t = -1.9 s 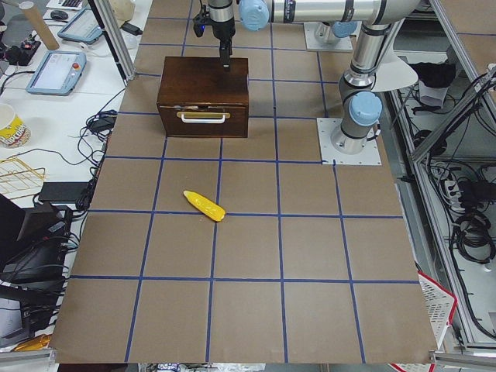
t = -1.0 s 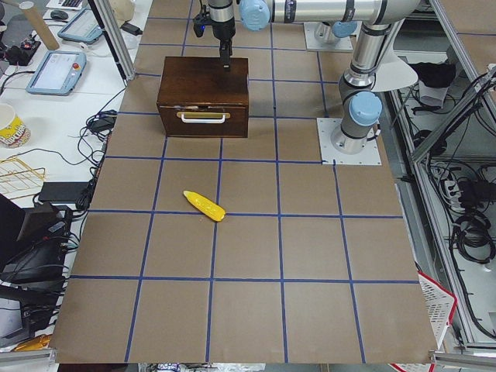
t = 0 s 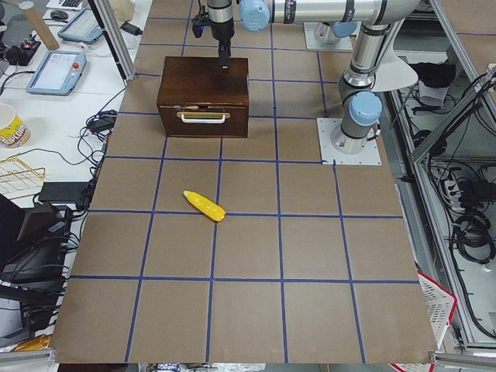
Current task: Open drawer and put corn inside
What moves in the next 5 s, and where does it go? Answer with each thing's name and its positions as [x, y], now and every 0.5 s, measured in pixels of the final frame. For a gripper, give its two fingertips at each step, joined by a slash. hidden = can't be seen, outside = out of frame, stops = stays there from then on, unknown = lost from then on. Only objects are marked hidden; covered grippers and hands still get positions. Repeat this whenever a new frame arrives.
robot's left gripper: [227, 73]/[228, 58] [226, 71]/[227, 56] [221, 76]/[222, 61] [215, 85]/[214, 69] [206, 108]/[205, 89] [205, 130]/[206, 109] [201, 138]/[203, 117] [201, 140]/[203, 119] [201, 138]/[202, 117] [202, 140]/[203, 118] [205, 141]/[206, 119]

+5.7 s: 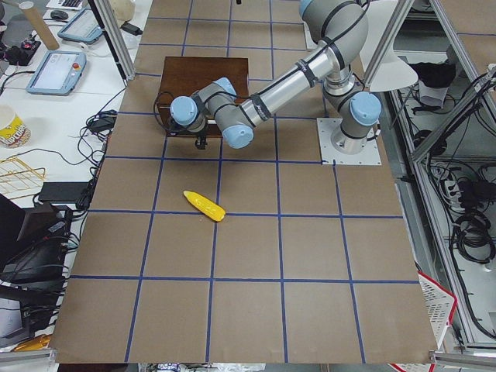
wooden drawer with white handle: [203, 119] [203, 121] [203, 122] [203, 125] [202, 127] [202, 129] [201, 131] stops
robot's left gripper: [205, 143]/[206, 122] [204, 144]/[206, 123] [204, 149]/[205, 128] [203, 153]/[204, 132] [203, 159]/[205, 137] [202, 165]/[205, 144] [199, 169]/[202, 147] [198, 170]/[202, 148] [198, 172]/[202, 150] [198, 175]/[202, 153] [195, 176]/[200, 154]

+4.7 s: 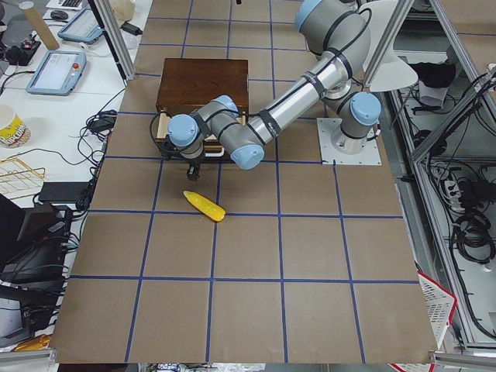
yellow corn cob: [205, 206] [205, 206] [205, 206] [205, 206] [205, 206] [205, 206] [203, 206] [199, 205] [192, 184] [184, 162] [182, 137]
robot's left gripper: [197, 175]/[202, 154] [194, 178]/[199, 156] [192, 191]/[204, 171] [196, 202]/[212, 185] [200, 211]/[218, 197] [202, 214]/[219, 200] [206, 213]/[215, 205] [203, 210]/[207, 207] [193, 197]/[197, 193] [190, 168]/[192, 164] [191, 136]/[192, 132]

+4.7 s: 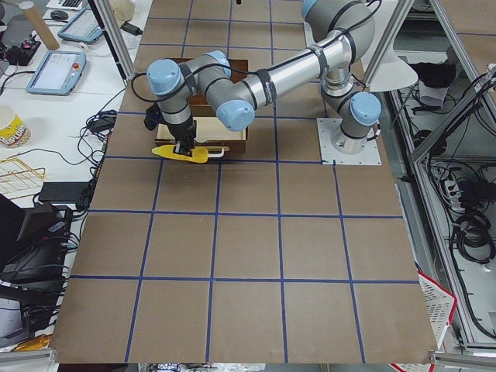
yellow corn cob: [181, 153] [183, 125] [188, 123] [194, 124] [194, 126] [194, 128] [194, 131] stops
robot's left gripper: [190, 155]/[192, 151] [193, 125]/[193, 121] [197, 121]/[198, 117] [203, 125]/[204, 121] [203, 128]/[204, 124] [200, 130]/[201, 124] [197, 133]/[201, 114] [198, 124]/[202, 105] [200, 99]/[203, 81] [209, 79]/[213, 62] [222, 77]/[225, 61]

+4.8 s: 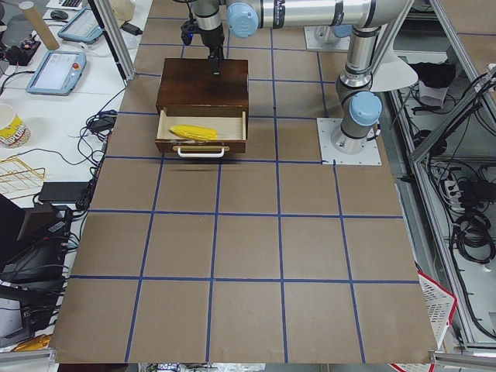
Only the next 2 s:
robot's left gripper: [219, 78]/[221, 62] [226, 74]/[228, 58] [229, 73]/[231, 57] stops

